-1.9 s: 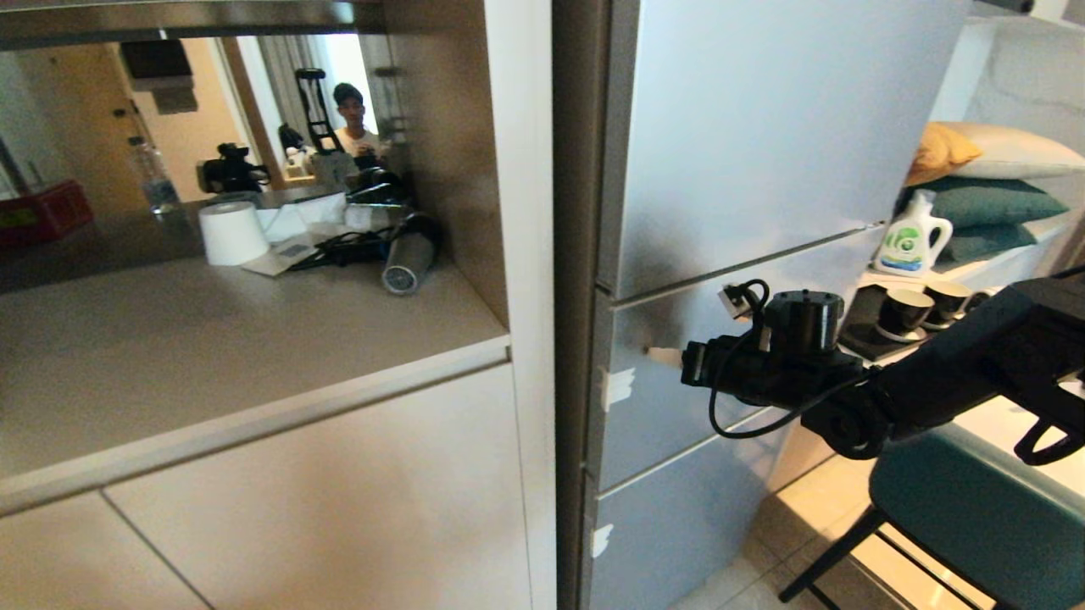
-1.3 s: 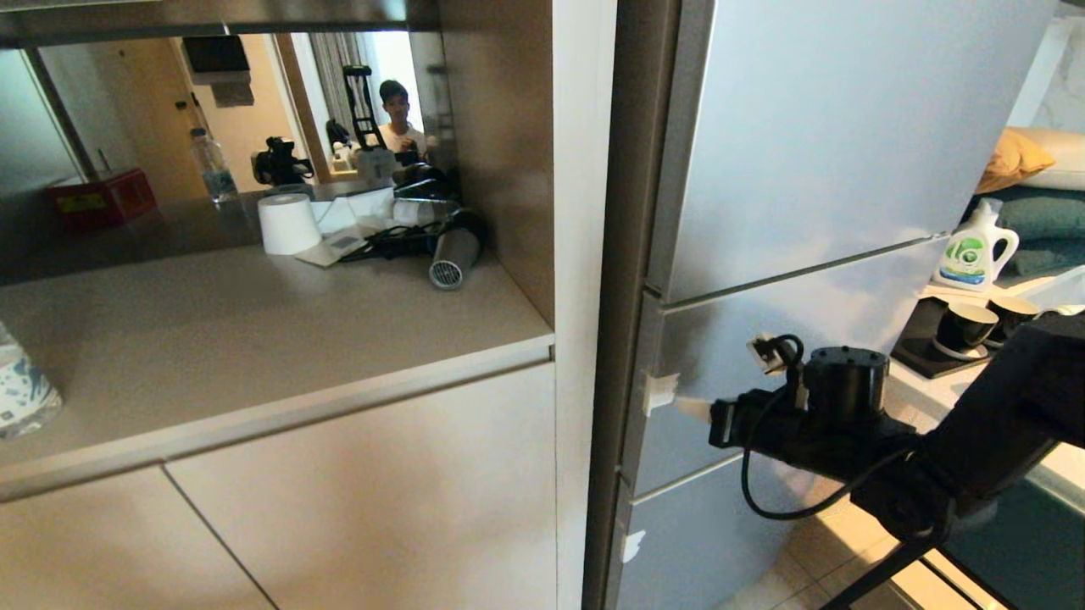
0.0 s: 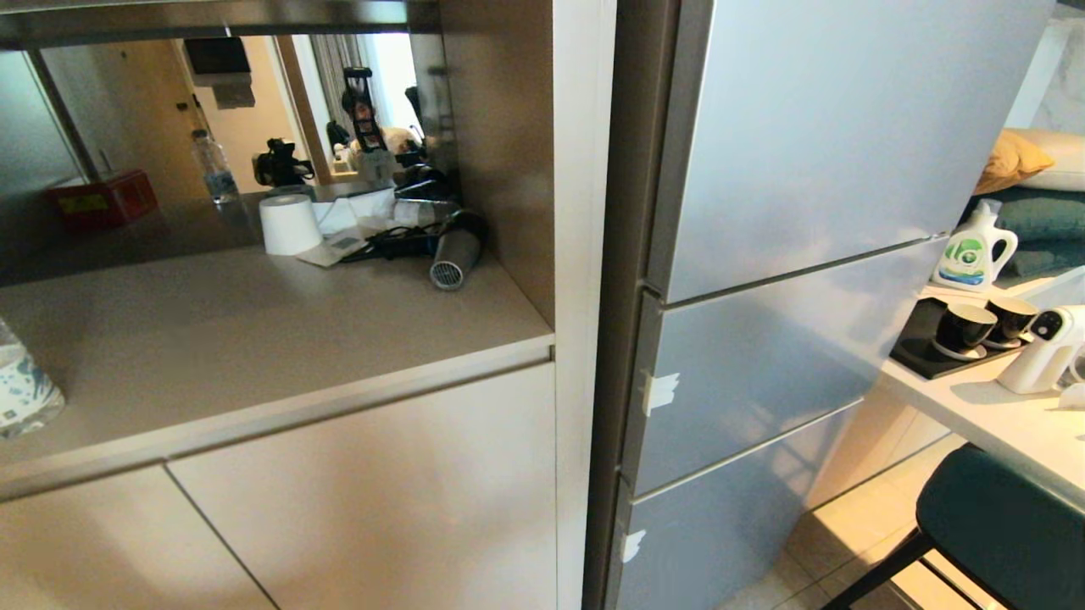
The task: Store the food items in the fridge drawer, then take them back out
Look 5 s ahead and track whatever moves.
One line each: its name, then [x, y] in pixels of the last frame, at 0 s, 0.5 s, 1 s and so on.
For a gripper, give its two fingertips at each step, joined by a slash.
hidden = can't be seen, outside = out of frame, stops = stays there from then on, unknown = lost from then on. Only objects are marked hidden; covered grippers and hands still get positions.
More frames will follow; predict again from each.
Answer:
robot's right gripper: outside [1071, 519]/[1074, 521] [925, 448]/[927, 448] [879, 460]/[882, 459] [977, 516]/[979, 515] outside outside outside outside stops

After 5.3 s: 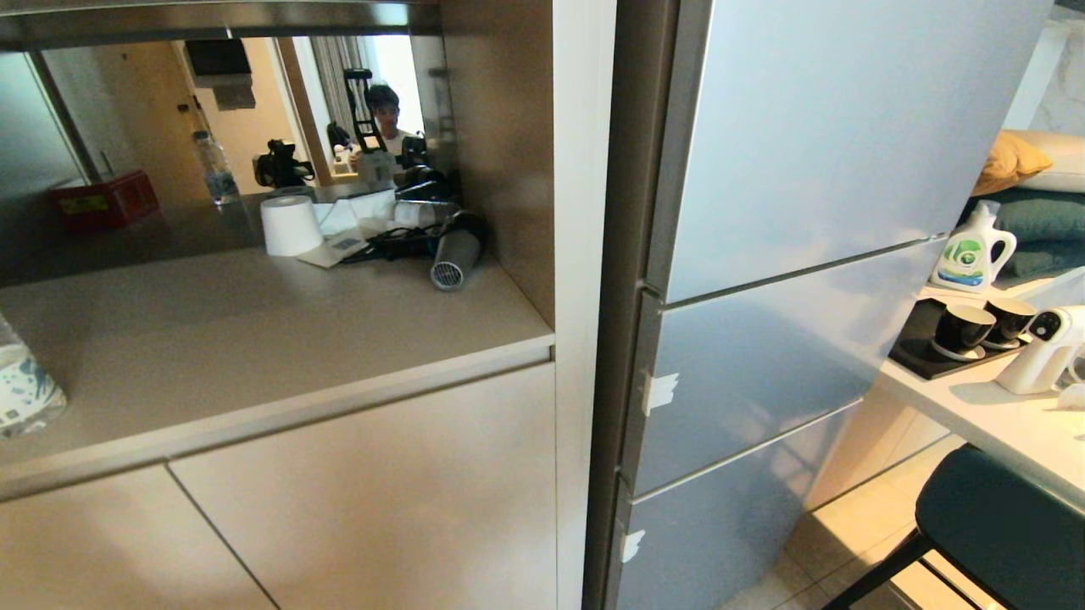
silver middle fridge door: [773, 361] [773, 361] [773, 361] [773, 361] [773, 361] [773, 361] [683, 355] [586, 349] [492, 352] [401, 365] [395, 366]

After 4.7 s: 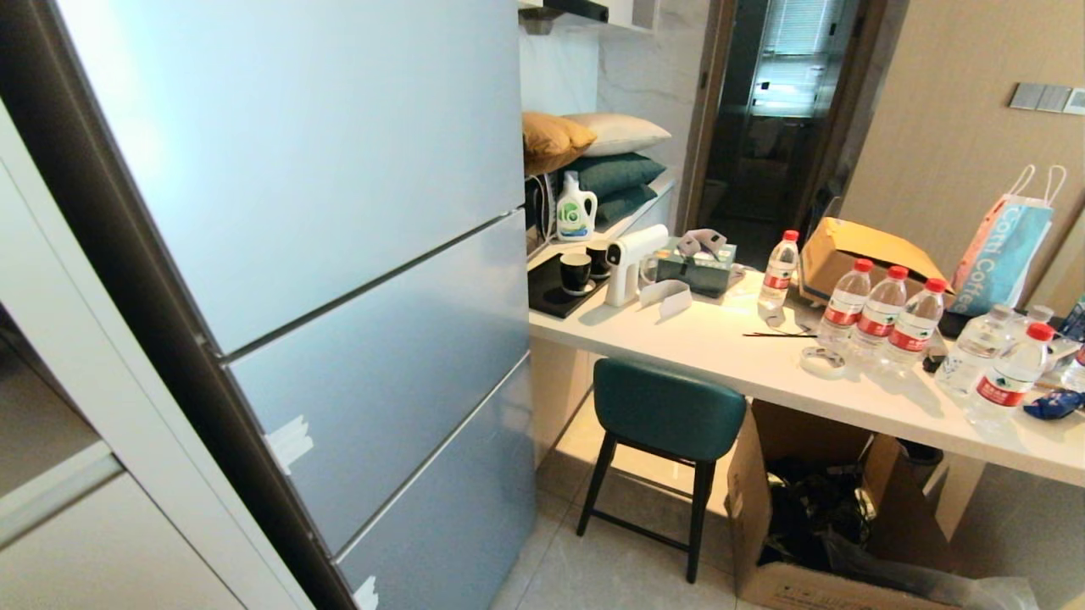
robot's left gripper: outside outside outside outside [222, 517]/[225, 518] [292, 419]/[295, 419] [294, 447]/[297, 448] [259, 456]/[262, 455] [239, 456]/[242, 455] [211, 472]/[214, 472] [210, 461]/[213, 461]

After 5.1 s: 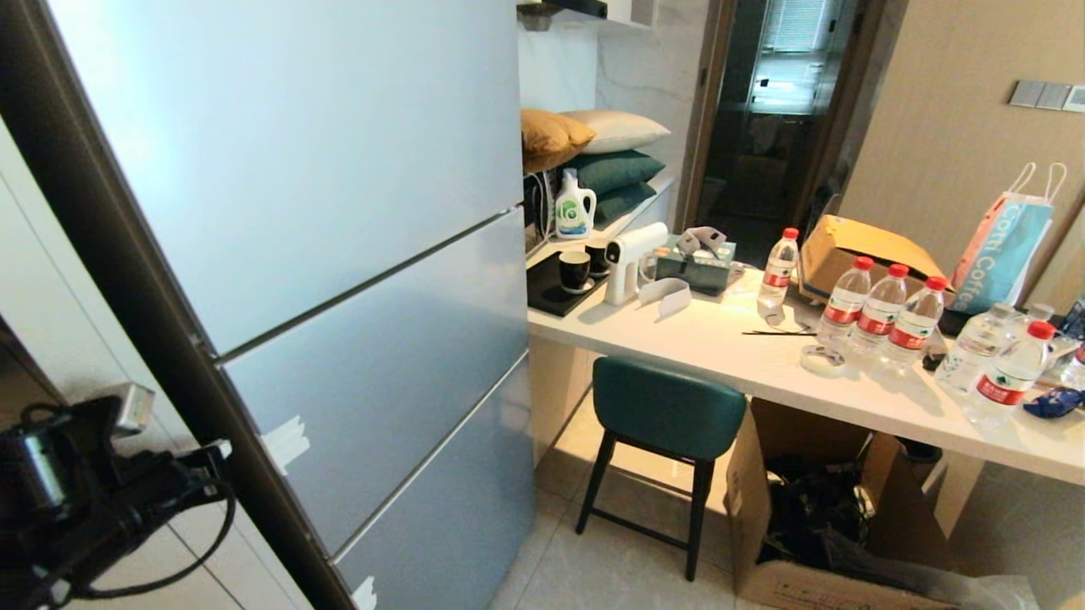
robot's left gripper: [213, 456]/[217, 455] [230, 452]/[233, 452] [245, 454]/[248, 454] [260, 459]/[263, 458] [282, 467]/[285, 467] [289, 463]/[292, 463] [291, 470]/[294, 469] [302, 493]/[304, 493] [308, 495]/[311, 495] [328, 508]/[330, 508] [326, 506]/[329, 506]

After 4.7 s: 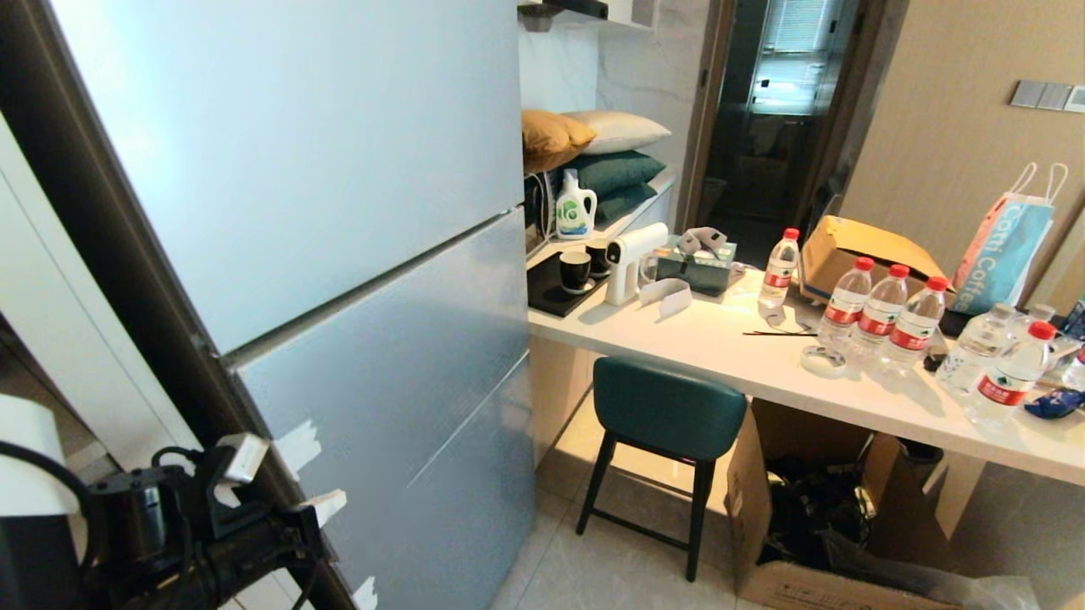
silver middle fridge door: [398, 369] [396, 367] [395, 366] [395, 366] [395, 366] [401, 368] [411, 372] [418, 376] [427, 380] [442, 383] [511, 384]
robot's left gripper: [333, 505]/[335, 505] [305, 492]/[307, 492] [280, 470]/[283, 470] [259, 475]/[262, 474] [252, 471]/[255, 470] [270, 459]/[273, 458] [308, 459]/[310, 459] [323, 469]/[325, 469] [342, 488]/[344, 488] [369, 496]/[371, 497] [383, 491]/[385, 492]

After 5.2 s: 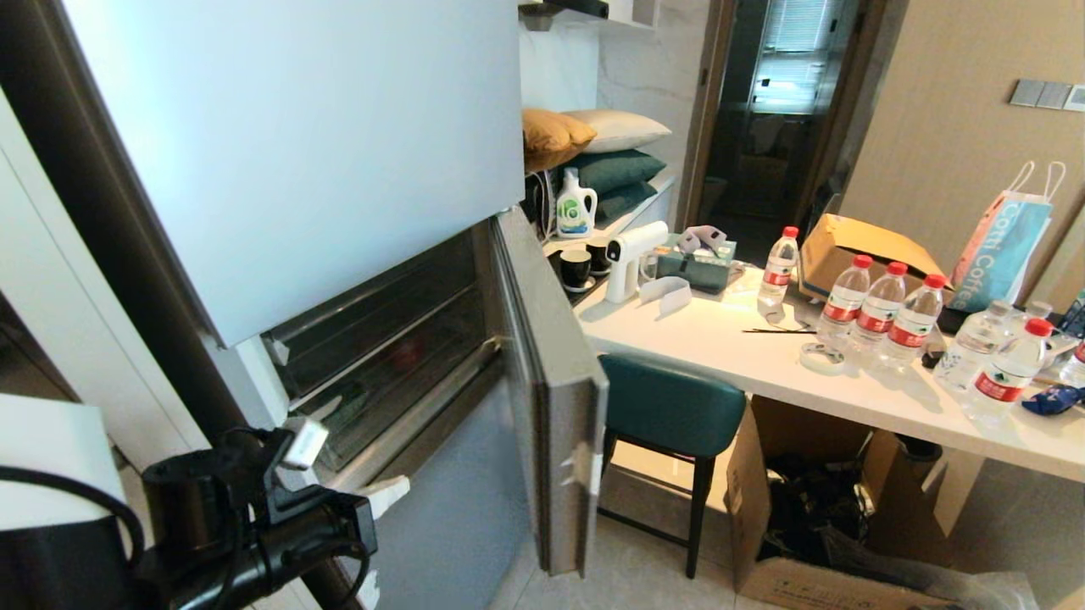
silver middle fridge door: [549, 383] [621, 358] [654, 329] [654, 329] [652, 334] [649, 338] [648, 339] [648, 338] [650, 333] [652, 326] [656, 310]
robot's left gripper: [394, 489]/[397, 489] [382, 447]/[384, 447] [328, 396]/[330, 396] [223, 372]/[226, 372] outside outside outside outside stops

